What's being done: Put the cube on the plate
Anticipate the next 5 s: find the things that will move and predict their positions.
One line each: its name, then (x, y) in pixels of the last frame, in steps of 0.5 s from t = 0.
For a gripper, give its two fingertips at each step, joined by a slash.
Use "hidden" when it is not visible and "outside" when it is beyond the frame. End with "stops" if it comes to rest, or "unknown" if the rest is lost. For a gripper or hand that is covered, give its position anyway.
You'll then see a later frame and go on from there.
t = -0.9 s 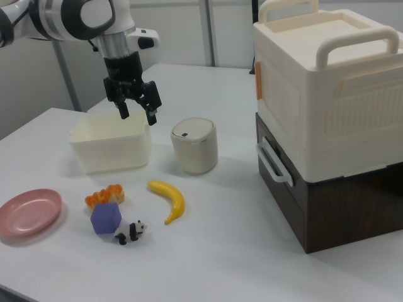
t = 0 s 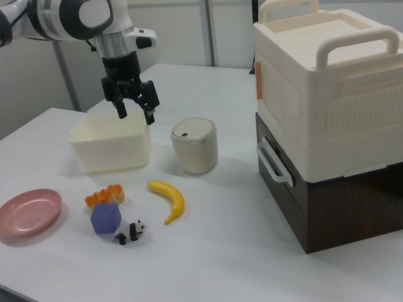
purple cube: (106, 218) (106, 218) (106, 218) (106, 218) (106, 218) (106, 218) (106, 218) (106, 218) (106, 218) (99, 210) (76, 200)
gripper: (151, 123)/(126, 118) (150, 123)/(124, 118) (147, 122)/(121, 118) (137, 122)/(110, 119) (121, 136)/(93, 134) (116, 156)/(86, 156) (113, 179)/(82, 181) (115, 201)/(83, 204) (121, 211)/(91, 215) (113, 213)/(95, 215) (82, 192)/(64, 195)

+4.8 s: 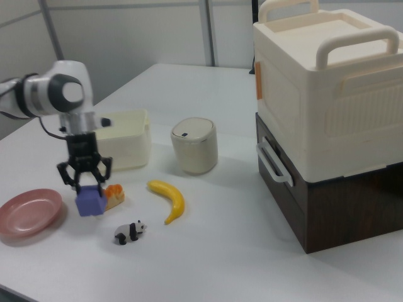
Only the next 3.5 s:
purple cube: (91, 201) (57, 200) (30, 199) (34, 201) (37, 202) stops
gripper: (101, 197)/(83, 200) (53, 192)/(35, 197) (39, 193)/(19, 200) (41, 180)/(12, 188) (88, 149)/(62, 151) (138, 124)/(115, 121) (146, 122)/(122, 117) (144, 125)/(119, 120)

